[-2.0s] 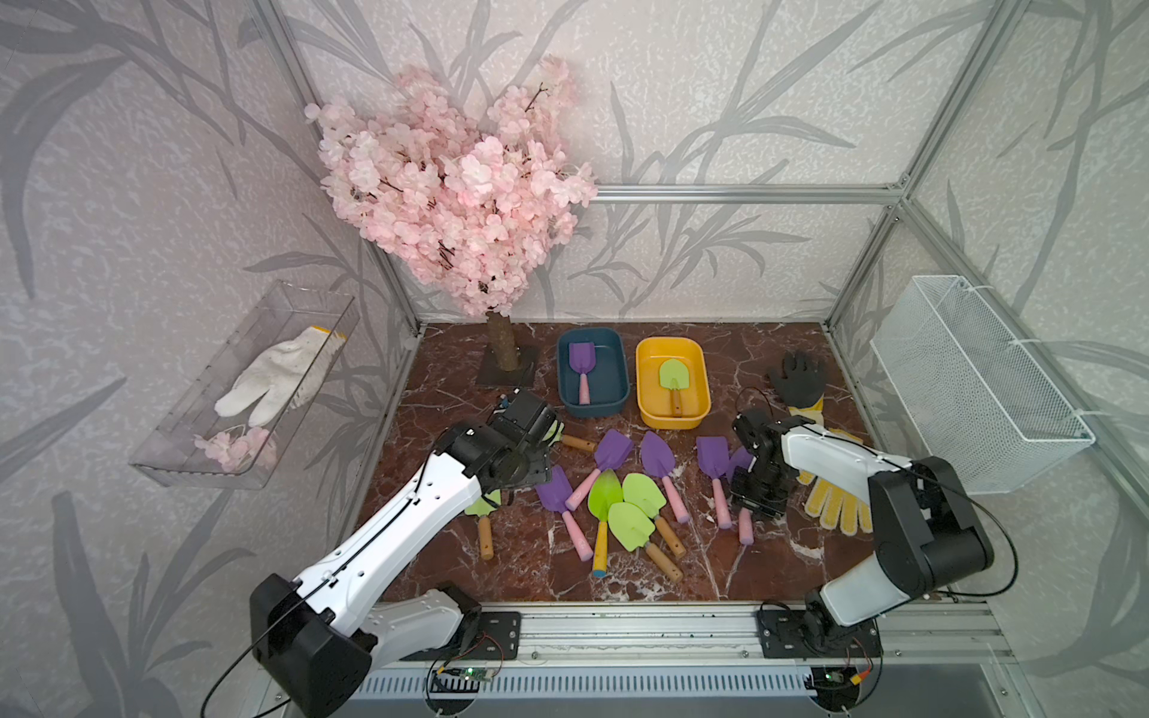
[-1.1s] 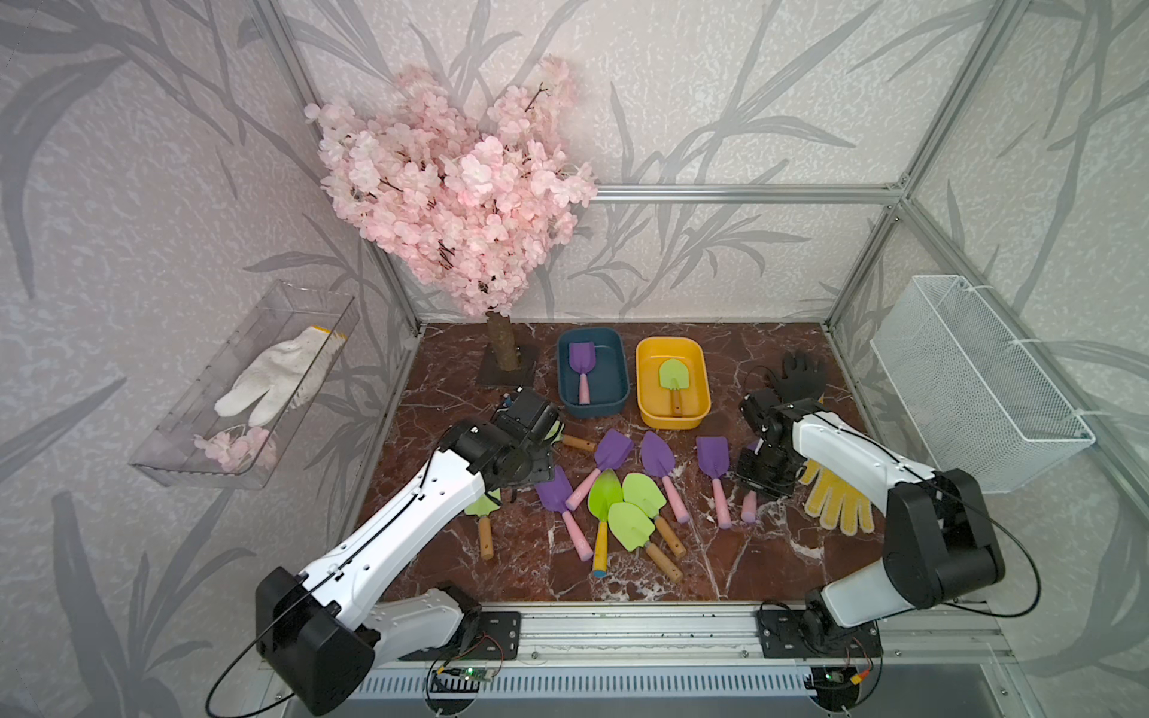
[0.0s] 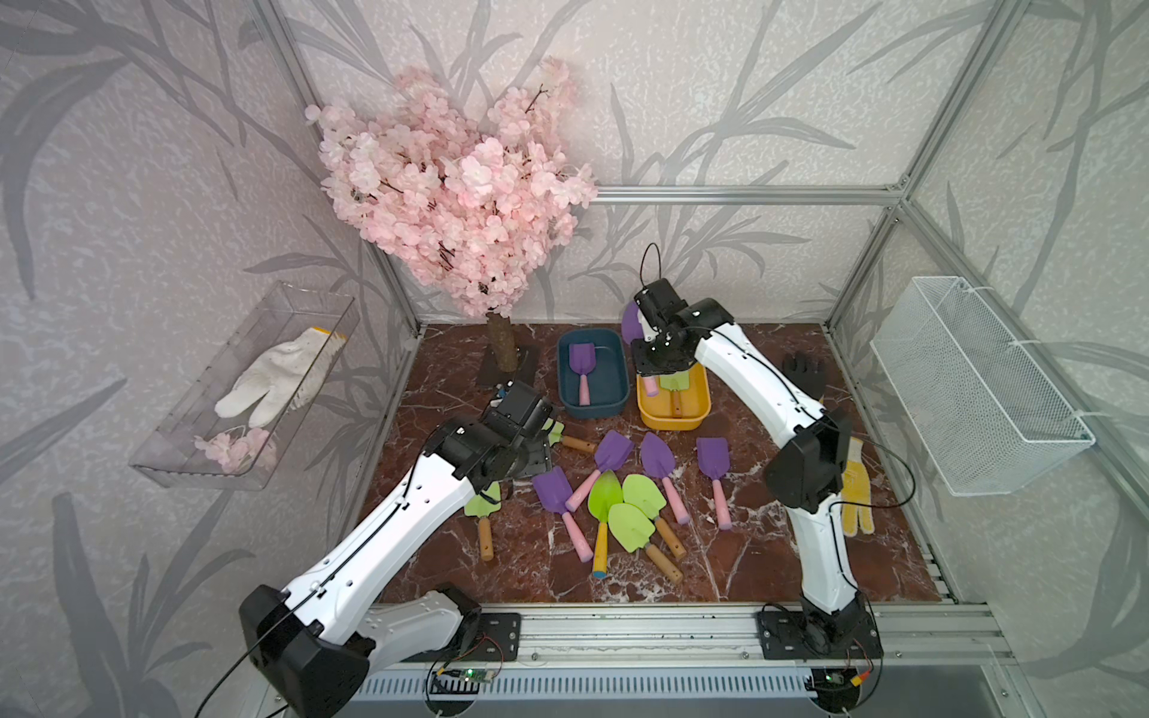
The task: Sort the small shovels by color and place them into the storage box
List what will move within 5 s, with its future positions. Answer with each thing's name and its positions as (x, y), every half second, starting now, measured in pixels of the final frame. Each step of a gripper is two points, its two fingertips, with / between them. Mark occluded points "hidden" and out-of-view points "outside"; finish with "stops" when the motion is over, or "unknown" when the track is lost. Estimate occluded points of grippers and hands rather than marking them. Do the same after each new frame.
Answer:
purple pointed shovel with pink handle: (637, 341) (601, 352) (599, 358) (600, 365) stops
robot's right gripper: (641, 367)/(652, 366) (600, 368)/(609, 368) (593, 372)/(602, 372) (597, 378)/(605, 378) (601, 381)/(610, 382) (600, 383)/(609, 383) (599, 383)/(609, 383) (599, 382)/(611, 383) (597, 380)/(613, 381) (595, 347)/(614, 347) (640, 369)/(662, 368)

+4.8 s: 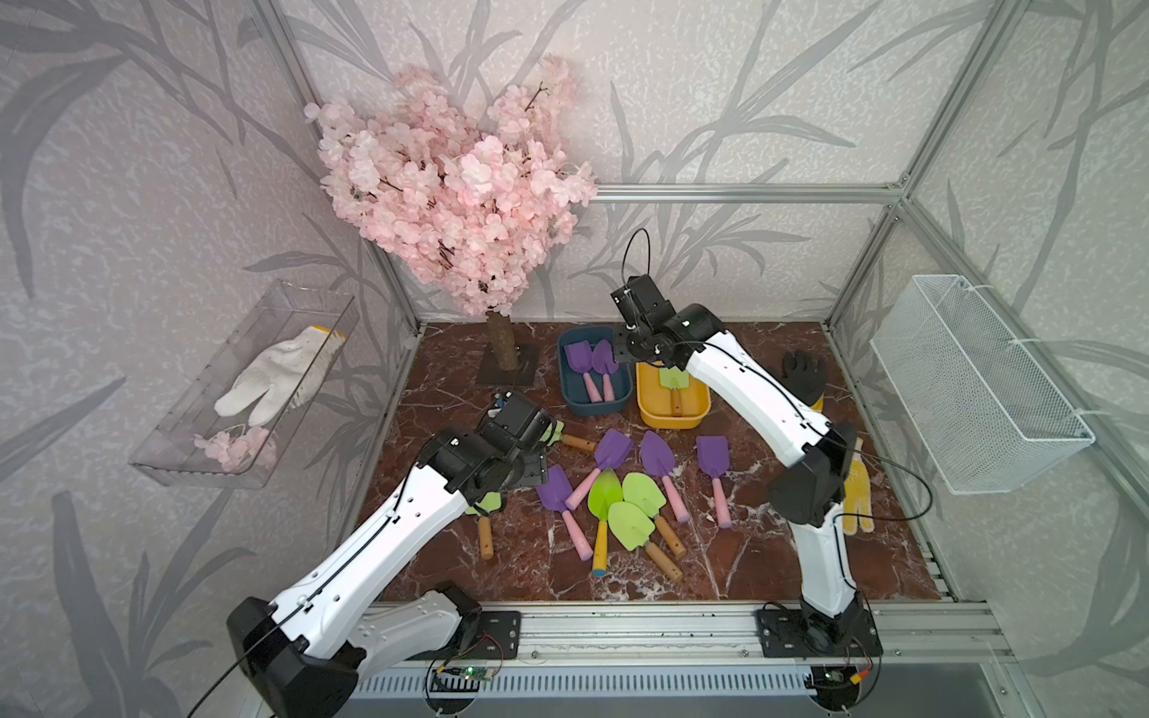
robot's left gripper: (496, 471)/(536, 465) (537, 500)/(576, 497) (569, 528)/(607, 529) (624, 532)/(662, 532) (636, 552)/(671, 543) (636, 566)/(665, 549) (643, 570)/(667, 552) (647, 571)/(670, 553) stops
robot's right gripper: (614, 343)/(636, 342) (695, 403)/(719, 402) (723, 410)/(748, 411) (746, 413)/(771, 415) (752, 418)/(777, 421) (758, 419)/(784, 422) stops

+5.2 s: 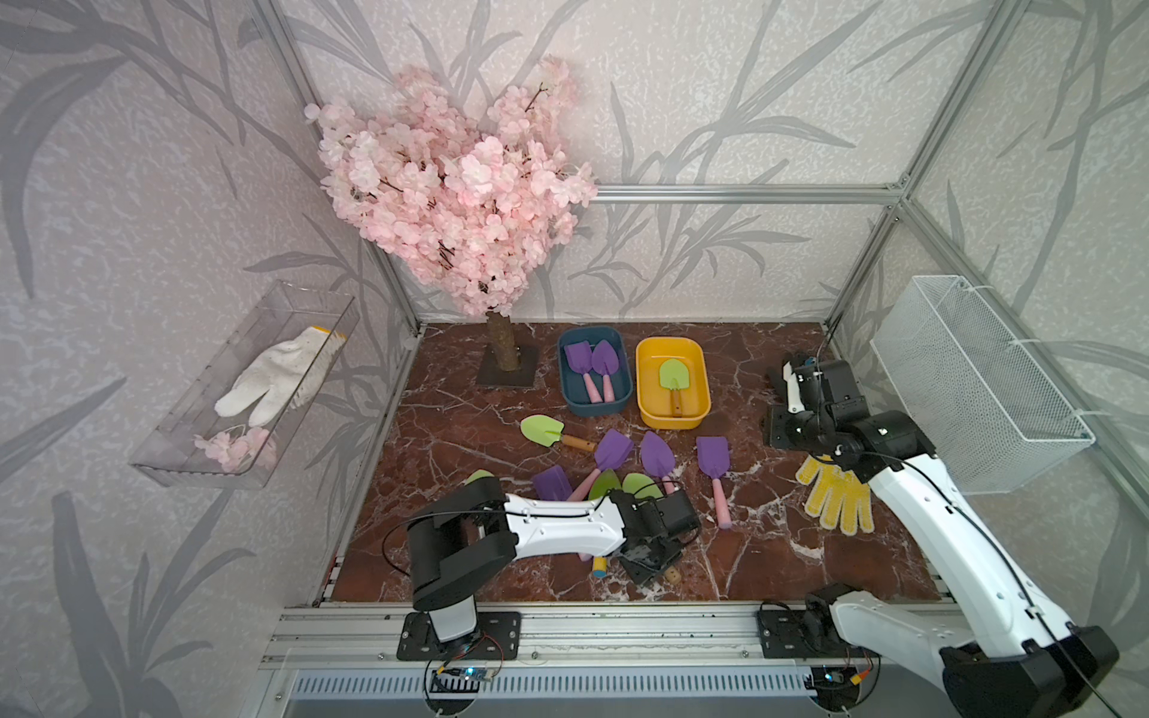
light green shovel with wooden handle: (641, 537) (640, 537) (639, 536) (639, 525) (636, 495) (628, 434) hidden hidden (655, 375) stops
robot's left gripper: (655, 575)/(669, 562) (656, 573)/(668, 562) (656, 571)/(665, 563) (647, 565)/(656, 558) (658, 526)/(668, 521) (627, 431)/(638, 429) (639, 376)/(649, 376) (659, 380)/(668, 381) (655, 388)/(664, 389) stops

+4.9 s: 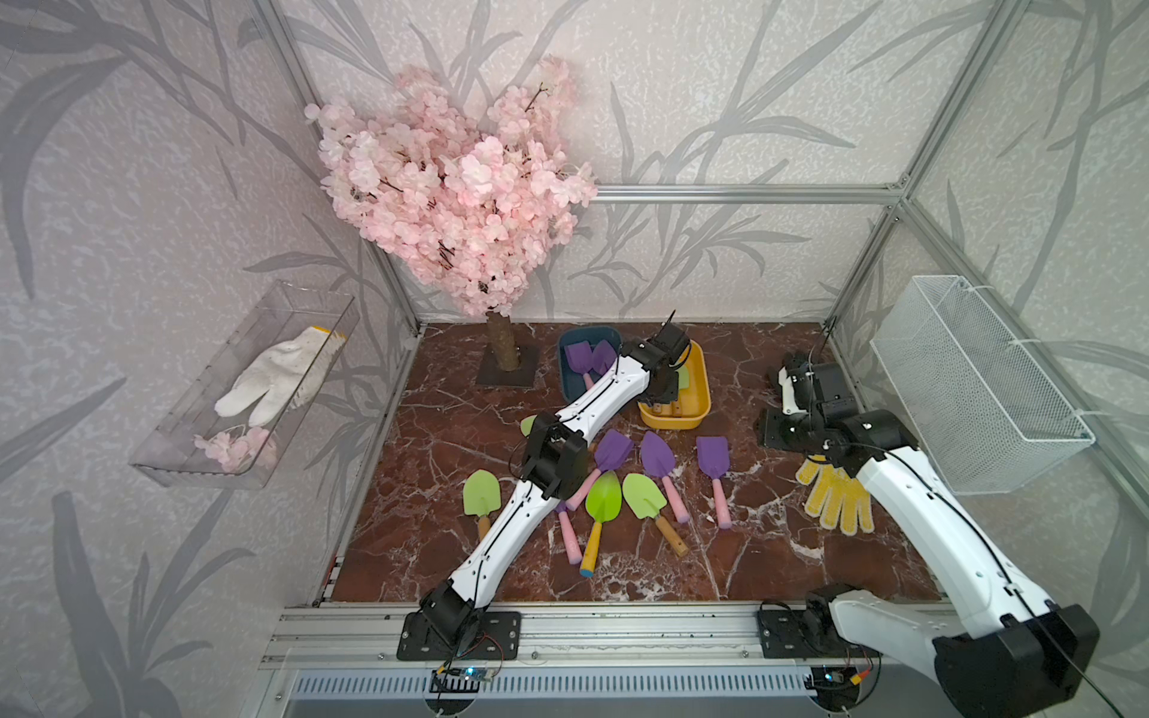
robot's left gripper: (653, 395)/(662, 395) (651, 398)/(660, 398) (651, 399)/(662, 399) (648, 399)/(664, 398) (654, 370)/(675, 369) (620, 333)/(652, 332) (530, 411)/(564, 408) (506, 480)/(539, 471) (534, 532)/(568, 521) (545, 542)/(578, 531) (553, 545)/(582, 536)
robot's right gripper: (755, 426)/(780, 430) (753, 427)/(778, 431) (753, 427)/(778, 431) (753, 428)/(778, 431) (754, 429)/(779, 433) (739, 431)/(764, 434) (709, 452)/(733, 451) (702, 468)/(726, 468) (704, 473)/(728, 473) (716, 473)/(740, 474) (719, 474)/(743, 475)

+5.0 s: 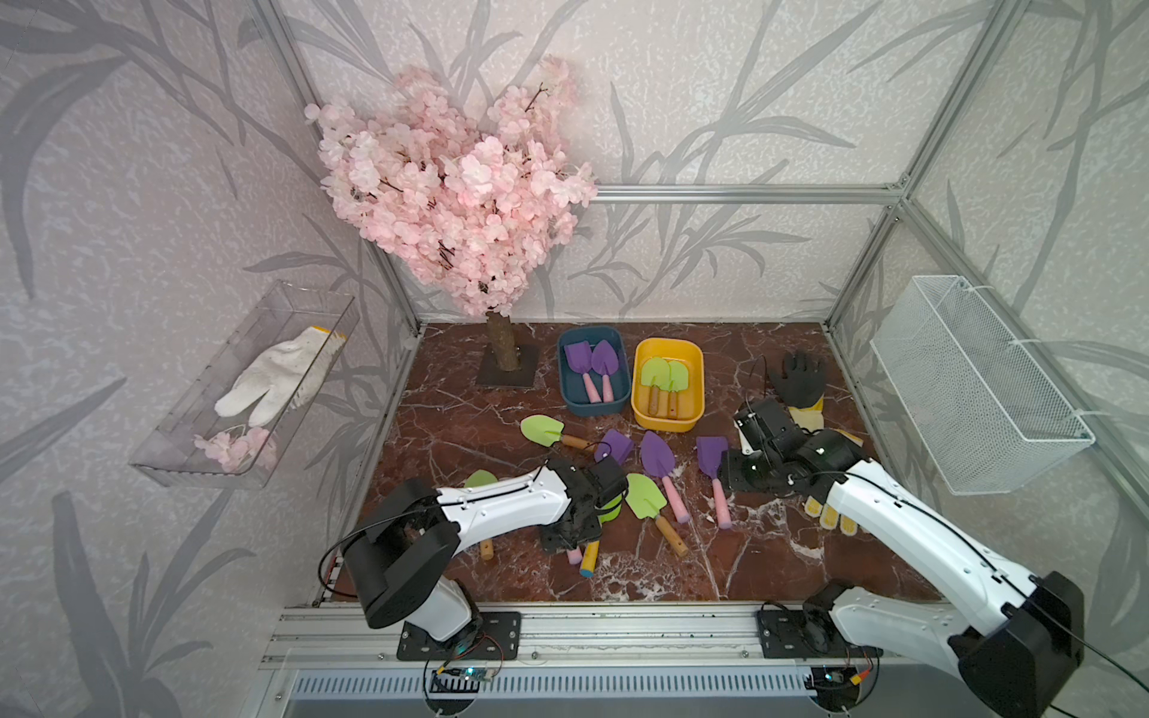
purple square shovel with pink handle: (560, 508) (560, 508) (560, 508) (560, 509) (556, 508) (549, 502) (550, 472) (570, 427) (593, 379) (603, 349) (596, 354)
robot's left gripper: (553, 545)/(582, 536) (560, 544)/(580, 538) (564, 544)/(579, 539) (564, 544)/(575, 540) (554, 542)/(564, 539) (543, 538)/(553, 534) (542, 512)/(553, 509) (570, 427)/(581, 425) (609, 364)/(618, 363) (601, 371)/(610, 370) (593, 375)/(602, 373)

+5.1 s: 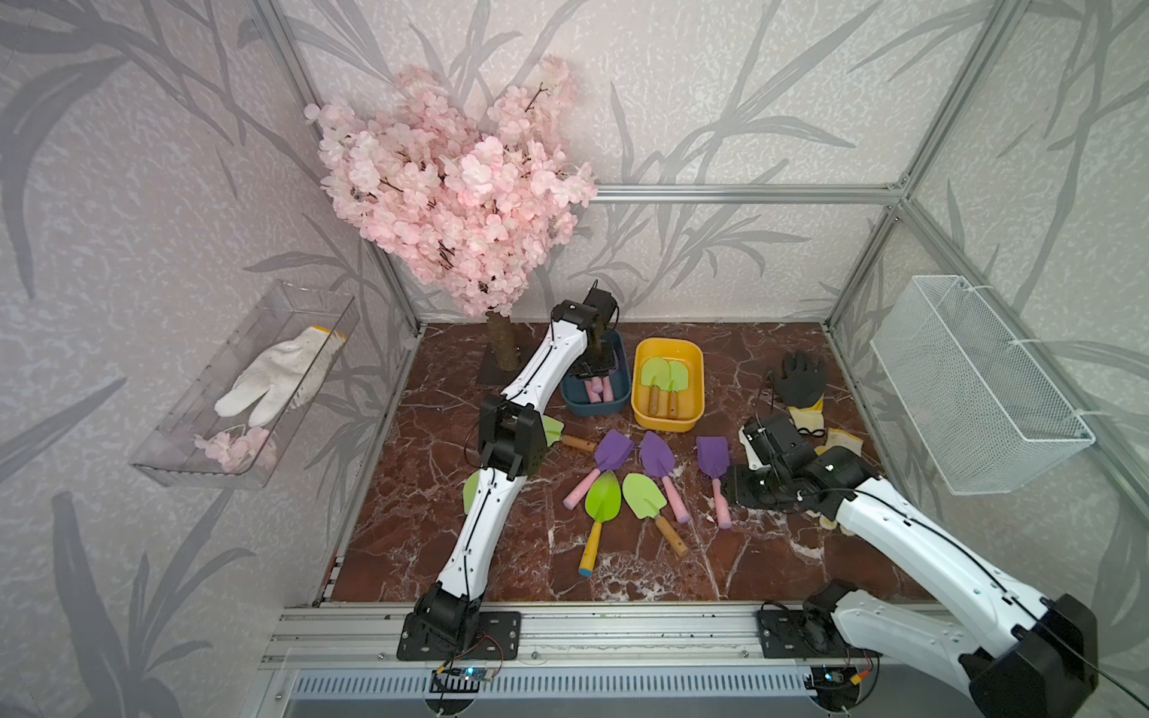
purple square shovel with pink handle: (594, 355) (587, 361) (583, 364) (580, 368) stops
robot's left gripper: (592, 376)/(600, 374) (583, 380)/(591, 379) (578, 382)/(587, 382) (575, 386)/(583, 386) (573, 387)/(581, 387) (572, 388)/(582, 388) (572, 388)/(583, 388) (570, 388)/(583, 387) (570, 382)/(589, 380) (575, 350)/(600, 349) (534, 407)/(562, 406)

